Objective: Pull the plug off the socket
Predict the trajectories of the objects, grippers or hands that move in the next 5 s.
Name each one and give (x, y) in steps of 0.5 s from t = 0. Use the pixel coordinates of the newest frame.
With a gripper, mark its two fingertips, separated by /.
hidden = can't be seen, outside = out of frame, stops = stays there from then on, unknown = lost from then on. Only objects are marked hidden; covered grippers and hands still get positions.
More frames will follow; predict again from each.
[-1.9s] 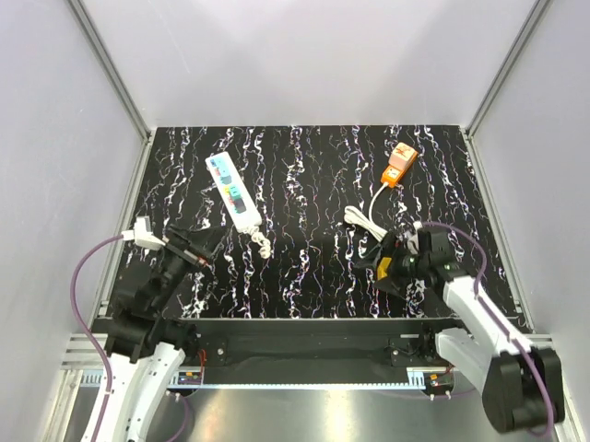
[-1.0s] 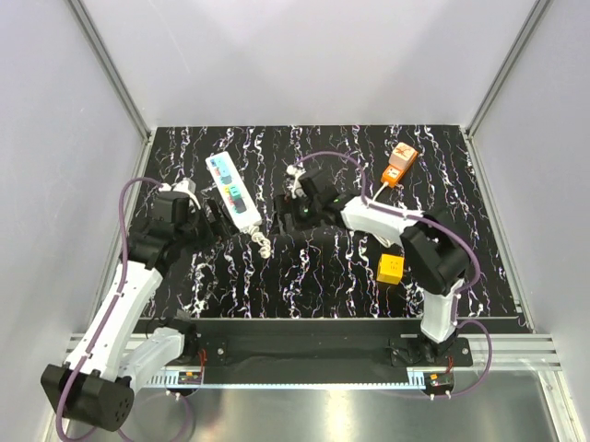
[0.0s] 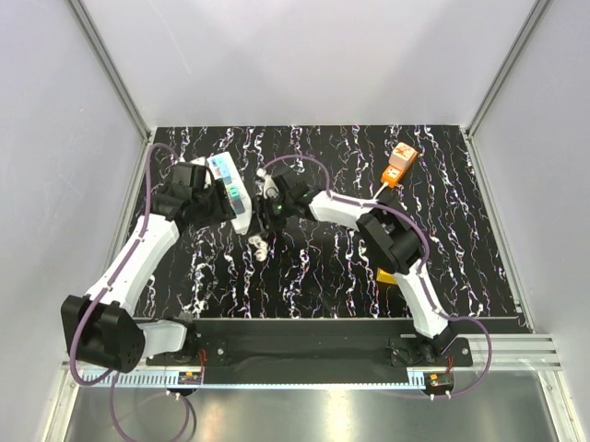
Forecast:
dark grey plug: (237, 206) (232, 208) (230, 210) (230, 210) (230, 210) (230, 210) (230, 210) (229, 210) (228, 209) (228, 195) (183, 216)
robot's left gripper: (217, 220)/(234, 215) (211, 201)/(231, 198) (215, 202)/(229, 202) (216, 205)/(229, 204) (218, 206)/(231, 204) (222, 208)/(234, 206) (223, 211)/(235, 209) (227, 210)/(235, 209) (227, 210)/(235, 209) (226, 194)/(234, 193) (185, 205)/(193, 201)
robot's right gripper: (247, 235)/(258, 233) (237, 244)/(248, 243) (240, 241)/(251, 243) (248, 223)/(250, 224) (236, 225)/(236, 225) stops

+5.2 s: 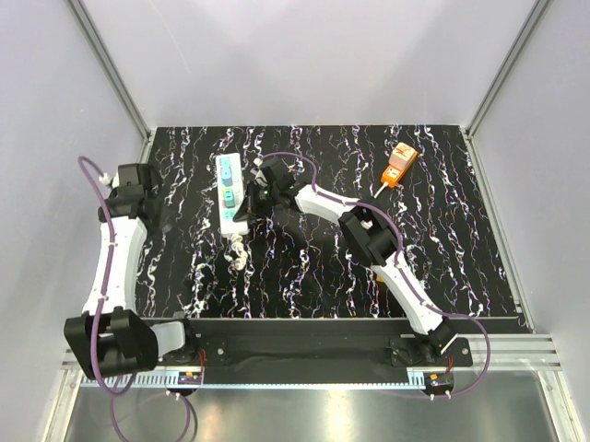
dark grey plug: (167, 225) (162, 263) hidden hidden hidden hidden hidden hidden (133, 287) stops
robot's left gripper: (161, 226)/(168, 220) (155, 280)/(160, 274) (137, 294)/(141, 289) (135, 294)/(138, 290) (130, 291)/(135, 287) (124, 276)/(138, 260) (174, 218)/(199, 204) (211, 194)/(234, 188) (216, 194)/(233, 191) (221, 198)/(233, 196) (226, 198)/(232, 197)

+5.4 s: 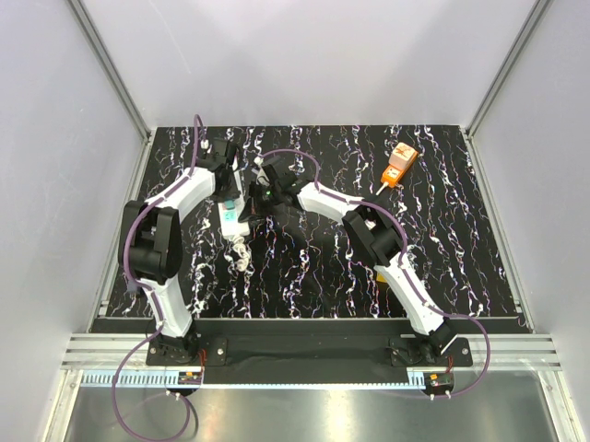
teal plug: (229, 201) (229, 200) (228, 191) (214, 198) (184, 237) (160, 274) hidden hidden (159, 289) stops
robot's left gripper: (226, 200)/(232, 198) (226, 201)/(232, 199) (228, 177)/(234, 175) (212, 182)/(219, 180) (171, 223)/(176, 218) (154, 273)/(158, 268) (151, 288)/(154, 284) (151, 290)/(155, 287) (146, 293)/(159, 281) (135, 277)/(154, 254) (158, 223)/(182, 205)

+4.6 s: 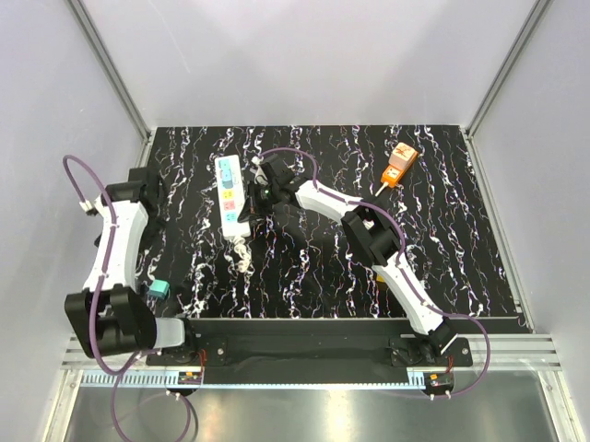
robot's left gripper: (132, 267)/(152, 242) (167, 211)/(198, 195) (210, 176)/(235, 171) (219, 172)/(235, 168) (218, 176)/(231, 172) (224, 182)/(231, 181) (223, 183)/(231, 181) (223, 182)/(231, 180) (226, 188)/(233, 186) (232, 179)/(239, 177) (220, 170)/(228, 167)

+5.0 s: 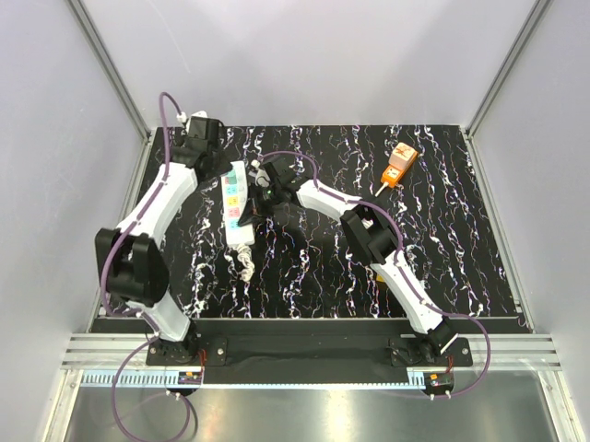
light blue plug: (219, 173) (187, 216) (186, 263) (179, 282) (178, 291) stops
robot's left gripper: (218, 170)/(226, 167) (175, 211)/(182, 205) (185, 266)/(190, 260) (178, 284)/(182, 278) (176, 291)/(181, 286) (173, 293)/(182, 282) (169, 280)/(181, 264) (179, 248)/(200, 225) (186, 241)/(210, 217) (191, 244)/(217, 225) (205, 193)/(229, 183)

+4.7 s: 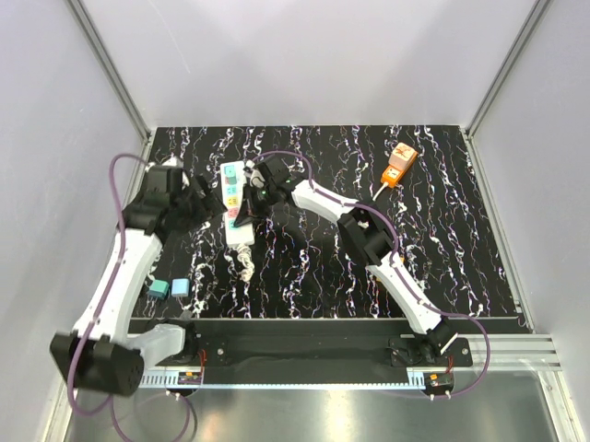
robot's left gripper: (200, 222)/(225, 208) (208, 171)/(225, 162) (217, 172)/(233, 164) (223, 172)/(237, 167) (225, 177)/(239, 174) (228, 175)/(234, 173) stops
robot's right gripper: (236, 227)/(236, 227) (235, 227)/(235, 227) (235, 228)/(235, 228) (238, 228)/(238, 228) (238, 227)/(238, 227) (242, 220)/(242, 220) (247, 191)/(247, 191) (243, 191)/(243, 191) (237, 190)/(237, 190) (228, 191)/(228, 191) (236, 189)/(236, 189)

